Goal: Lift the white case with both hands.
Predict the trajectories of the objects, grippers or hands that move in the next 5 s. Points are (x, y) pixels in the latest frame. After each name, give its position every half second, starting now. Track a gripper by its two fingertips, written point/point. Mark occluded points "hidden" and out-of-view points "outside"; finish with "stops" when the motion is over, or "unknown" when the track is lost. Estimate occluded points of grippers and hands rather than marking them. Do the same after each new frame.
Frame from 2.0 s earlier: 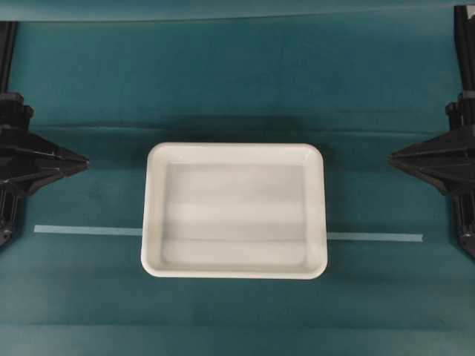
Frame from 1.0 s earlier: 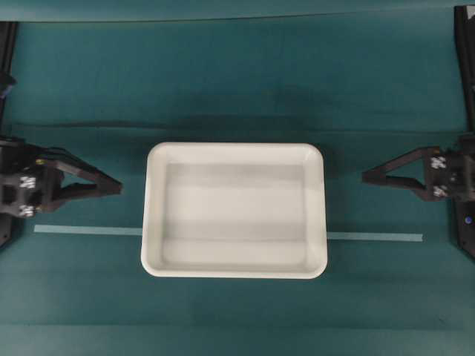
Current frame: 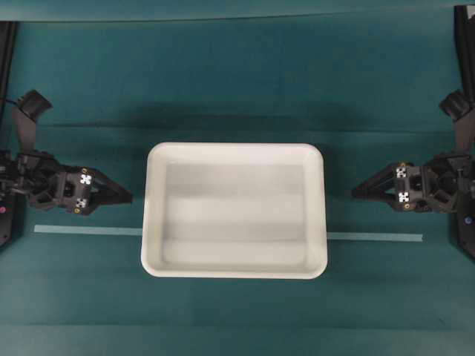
white rectangular case: (235, 211) (235, 211) (235, 211) (235, 211) (235, 211) (235, 211) (235, 211) (238, 210) (241, 201) (246, 195) (256, 196)
robot's left gripper: (124, 195)/(142, 201) (135, 204)/(150, 210) (143, 204)/(157, 211) (153, 204)/(167, 211) (156, 206)/(170, 213) (158, 209)/(165, 212) (161, 211)/(164, 212) (166, 209)/(169, 210) (164, 202)/(166, 203) (163, 191)/(165, 191) (170, 193)/(173, 193)
robot's right gripper: (348, 191)/(363, 193) (333, 200)/(345, 203) (319, 205)/(332, 207) (306, 206)/(320, 208) (306, 206)/(320, 208) (316, 206)/(320, 207) (312, 208)/(316, 209) (314, 206)/(317, 208) (319, 197)/(323, 199) (332, 189)/(335, 191) (343, 187)/(346, 189)

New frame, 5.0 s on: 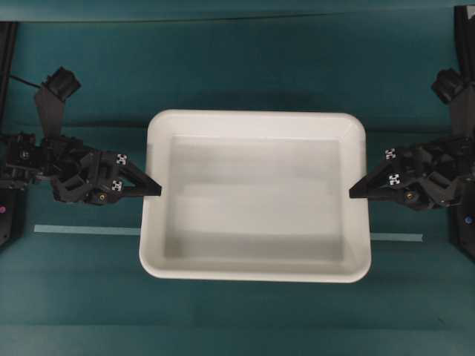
white rectangular case: (256, 196) (259, 186) (260, 161) (270, 147) (274, 144) (272, 142) (262, 159) (255, 176) (249, 191) (243, 203) (240, 207)
robot's left gripper: (170, 194)/(173, 193) (167, 187)/(169, 187) (158, 148)/(159, 147) (154, 139)/(155, 138) (152, 152)/(153, 151) (151, 146)/(152, 144) (155, 156)/(158, 155) (166, 180)/(169, 180) (158, 198)/(161, 198) (157, 207)/(160, 208) (154, 212)/(157, 212)
robot's right gripper: (343, 187)/(347, 189) (358, 176)/(360, 178) (372, 164)/(373, 167) (399, 132)/(398, 137) (404, 120)/(403, 125) (399, 125)/(398, 130) (379, 148)/(380, 151) (356, 175)/(359, 178) (341, 187)/(345, 189) (328, 200)/(332, 201) (323, 204)/(328, 205)

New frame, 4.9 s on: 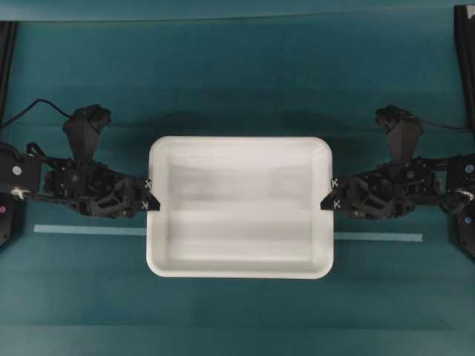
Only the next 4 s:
robot's left gripper: (154, 212)/(157, 212) (154, 211)/(157, 211) (139, 210)/(163, 211) (136, 205)/(169, 210) (134, 174)/(153, 194) (108, 140)/(108, 182) (81, 117)/(72, 175) stops
robot's right gripper: (323, 204)/(328, 204) (324, 206)/(329, 206) (313, 206)/(344, 208) (316, 192)/(345, 196) (324, 159)/(342, 145) (358, 148)/(365, 112) (387, 150)/(389, 98) stops

